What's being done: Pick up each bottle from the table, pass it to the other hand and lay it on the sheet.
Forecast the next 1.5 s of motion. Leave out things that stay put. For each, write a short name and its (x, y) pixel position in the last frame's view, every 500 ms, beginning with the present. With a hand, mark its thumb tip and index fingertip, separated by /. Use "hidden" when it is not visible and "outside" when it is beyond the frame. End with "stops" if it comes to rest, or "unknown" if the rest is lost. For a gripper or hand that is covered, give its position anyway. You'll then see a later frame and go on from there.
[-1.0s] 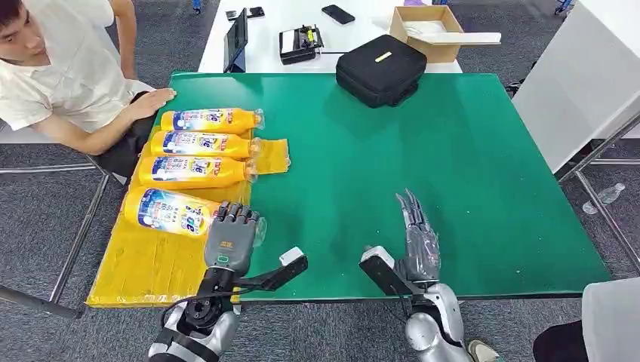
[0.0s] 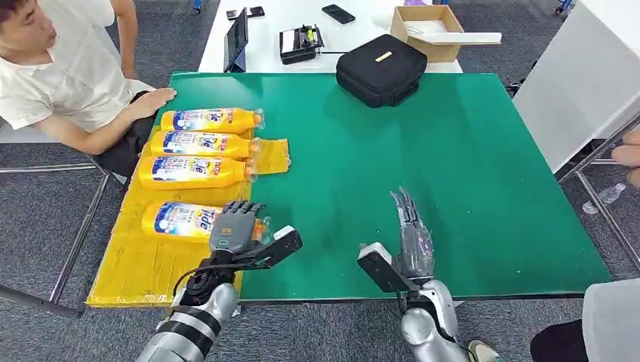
left robot hand: (258, 228)/(262, 205) (257, 224)/(263, 199) (257, 222)/(263, 196) (274, 222)/(290, 189)
bystander's hand: (624, 138)/(612, 153) (635, 135)/(625, 150) outside outside

